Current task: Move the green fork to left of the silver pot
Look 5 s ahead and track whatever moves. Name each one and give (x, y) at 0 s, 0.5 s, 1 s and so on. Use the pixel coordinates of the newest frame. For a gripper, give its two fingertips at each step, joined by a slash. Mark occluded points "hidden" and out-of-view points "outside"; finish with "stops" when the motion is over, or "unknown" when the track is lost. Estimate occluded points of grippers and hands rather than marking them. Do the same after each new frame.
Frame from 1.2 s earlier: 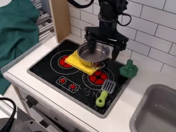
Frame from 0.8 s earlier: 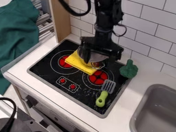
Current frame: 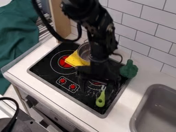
green-handled spatula: (106, 93) (106, 93) (106, 93) (104, 85) (97, 66) (80, 48) (72, 44) (68, 43) (66, 46) (65, 49) (65, 49)
black robot gripper: (83, 92)/(108, 99) (86, 101)/(110, 107) (90, 103)/(110, 108) (92, 94)/(106, 99) (86, 75)/(99, 79) (71, 58)/(82, 60) (63, 52)/(74, 54) (60, 50)/(70, 54) (55, 53)/(67, 57) (50, 55)/(66, 58) (49, 41)/(68, 46)

